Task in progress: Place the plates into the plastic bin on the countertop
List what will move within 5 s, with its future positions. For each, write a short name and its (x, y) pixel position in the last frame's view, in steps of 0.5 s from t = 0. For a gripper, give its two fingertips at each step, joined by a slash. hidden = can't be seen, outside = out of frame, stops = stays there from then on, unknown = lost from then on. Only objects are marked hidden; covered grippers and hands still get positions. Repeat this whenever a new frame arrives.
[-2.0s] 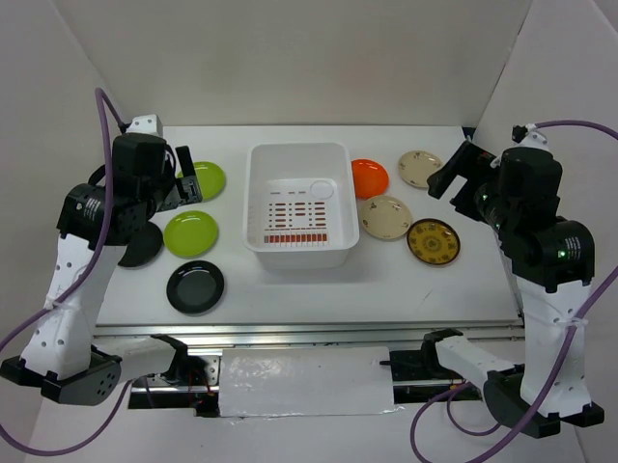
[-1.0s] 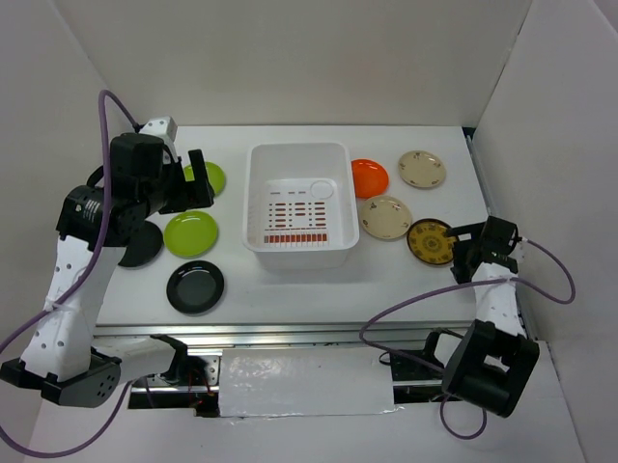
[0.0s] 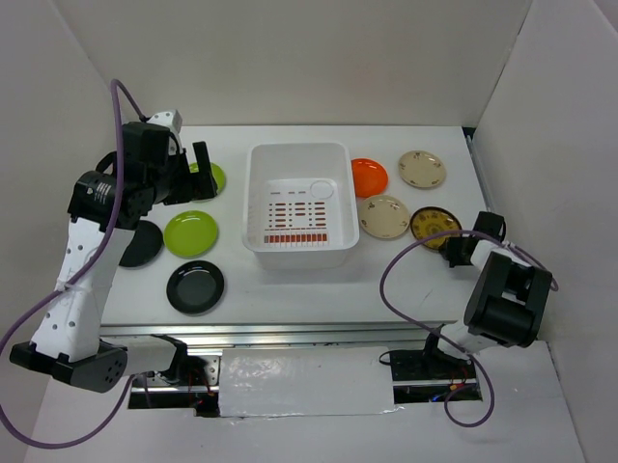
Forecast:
yellow patterned plate: (436, 229) (415, 194) (330, 146) (289, 183) (287, 198) stops
black plate: (195, 287) (195, 287) (195, 287) (195, 287) (195, 287) (195, 287) (195, 287) (193, 285) (195, 285) (198, 282) (205, 270)
robot's left gripper: (177, 190)/(216, 185) (168, 191)/(207, 183) (162, 205)/(199, 192) (155, 242)/(189, 226) (147, 273)/(180, 253) (157, 305)/(184, 281) (176, 309)/(195, 287) (175, 311)/(194, 287) (171, 313)/(190, 287) (183, 305)/(188, 297) (191, 296)/(192, 294)
robot's right gripper: (442, 252)/(442, 252) (451, 203)/(451, 203) (339, 164)/(339, 164) (308, 192)/(308, 192) (282, 189)/(309, 202) (335, 136)/(357, 141) (343, 195)/(357, 191) stops

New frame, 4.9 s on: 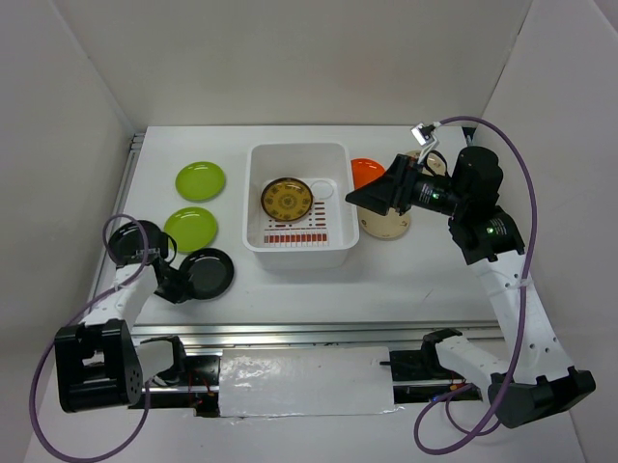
black plate: (206, 273) (201, 256) (184, 185) (264, 173) (287, 160) (297, 167) (294, 187) (288, 196) stops
robot's left gripper: (190, 296)/(191, 295) (184, 272)/(185, 271) (165, 208)/(166, 207) (241, 189)/(242, 188) (249, 196)/(265, 183) (164, 230)/(190, 204) (151, 261)/(176, 235) (140, 268)/(163, 241) (133, 279)/(150, 249) (137, 281)/(141, 249) (141, 274)/(141, 244)
robot's right gripper: (347, 195)/(360, 193) (345, 191)/(359, 190) (326, 183)/(342, 186) (310, 168)/(327, 175) (308, 175)/(309, 175) (311, 167)/(313, 167) (299, 185)/(306, 187) (285, 190)/(313, 194) (295, 187)/(325, 192) (314, 221)/(320, 206) (332, 252)/(333, 233)

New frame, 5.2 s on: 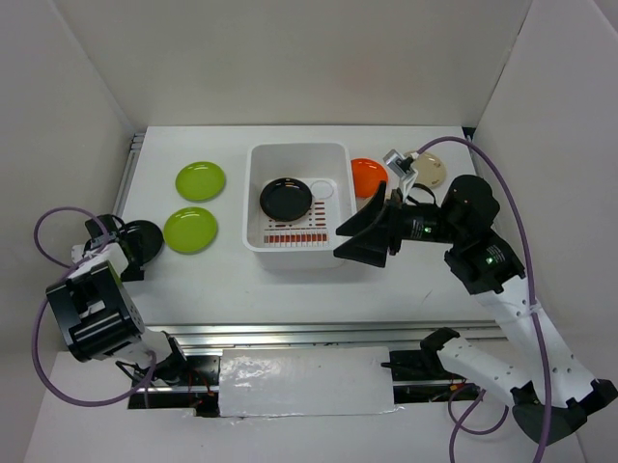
black plate: (136, 243) (143, 241) (129, 195) (237, 149) (276, 156) (299, 175) (294, 195) (287, 198) stops
green plate: (190, 230) (196, 230) (196, 230) (196, 230) (196, 230) (196, 230) (196, 230) (196, 230) (197, 229) (208, 210) (228, 170)
robot's left gripper: (141, 271)/(140, 245) (141, 265)/(141, 262) (124, 223)/(124, 221) (212, 167)/(213, 165) (243, 180)/(246, 176) (148, 214)/(169, 185) (153, 264)/(172, 238) (162, 268)/(181, 243) (170, 256)/(182, 239) (182, 235)/(182, 235) (189, 184)/(189, 184)
robot's right gripper: (334, 248)/(336, 229) (334, 241)/(337, 222) (324, 226)/(333, 214) (279, 140)/(302, 141) (294, 158)/(294, 158) (326, 174)/(326, 174) (311, 188)/(313, 189) (282, 196)/(309, 202) (294, 178)/(325, 181) (300, 186)/(330, 189) (267, 181)/(295, 178)

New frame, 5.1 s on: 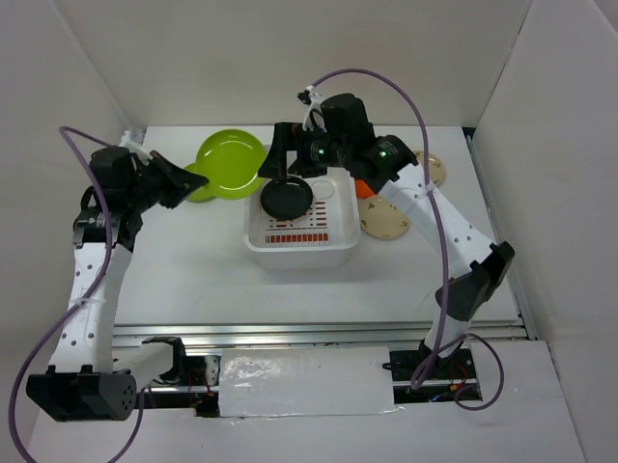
green plate: (232, 164) (253, 173) (283, 181) (293, 189) (286, 195) stops
green plate: (201, 181) (201, 181) (201, 181) (201, 181) (201, 181) (203, 180) (198, 172) (213, 159) (239, 154) (260, 160) (301, 170)
robot's left gripper: (205, 179)/(205, 179) (220, 187)/(228, 179) (165, 196)/(189, 171) (166, 198)/(189, 177) (175, 209)/(195, 189) (180, 203)/(194, 186) (189, 194)/(189, 194) (178, 148)/(178, 148) (209, 162)/(209, 162) (194, 182)/(213, 161) (168, 201)/(194, 180)
robot's right gripper: (259, 172)/(287, 170) (279, 163)/(279, 163) (331, 177)/(331, 177) (296, 180)/(318, 187) (296, 174)/(327, 183) (309, 185)/(338, 191) (307, 186)/(334, 190) (270, 154)/(300, 156) (257, 157)/(282, 158) (286, 159)/(286, 159) (320, 182)/(320, 182)

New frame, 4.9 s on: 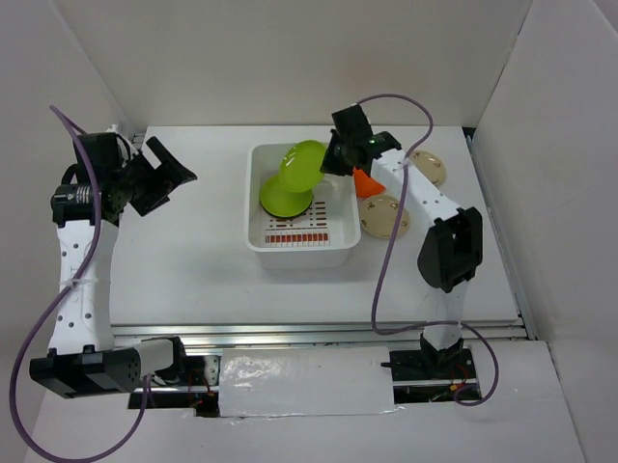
green plate: (303, 166) (294, 181) (286, 194) stops
beige plate: (384, 217) (384, 217) (384, 217) (384, 217) (384, 217) (386, 214) (387, 195) (343, 156) (291, 181) (287, 194) (287, 194)
robot's left gripper: (169, 197)/(194, 175) (168, 207)/(196, 187) (168, 207)/(196, 189) (170, 207)/(199, 190) (176, 212)/(203, 195) (177, 211)/(205, 195) (185, 188)/(212, 172) (208, 179)/(235, 165) (193, 190)/(223, 177) (187, 194)/(217, 181) (190, 202)/(220, 190)
robot's right gripper: (323, 170)/(323, 170) (286, 184)/(311, 191) (344, 173)/(375, 186) (401, 214)/(420, 236) (397, 215)/(410, 232) (403, 225)/(403, 225) (424, 204)/(424, 204) (361, 164)/(361, 164) (313, 183)/(313, 183) (300, 155)/(330, 168) (417, 178)/(431, 204)

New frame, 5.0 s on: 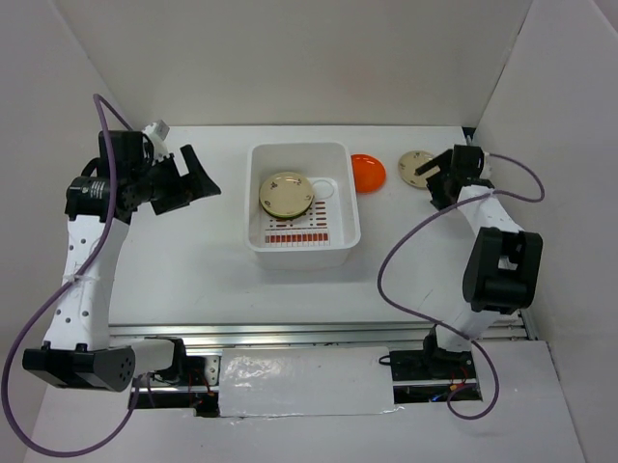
beige plate: (422, 169) (422, 169) (421, 168) (411, 158) (363, 115) (291, 183) (287, 191) stops
robot's left gripper: (189, 201)/(219, 190) (192, 212)/(221, 202) (189, 205)/(219, 194) (184, 200)/(214, 188) (179, 199)/(210, 187) (179, 208)/(210, 196) stops
robot's right gripper: (417, 174)/(432, 199) (424, 179)/(432, 204) (425, 181)/(428, 190) (426, 183)/(426, 183) (377, 132)/(377, 132) (312, 197)/(312, 197) (288, 160)/(314, 174) (388, 146)/(408, 165) (386, 162)/(402, 178) (377, 177)/(385, 187) (390, 187)/(390, 187)

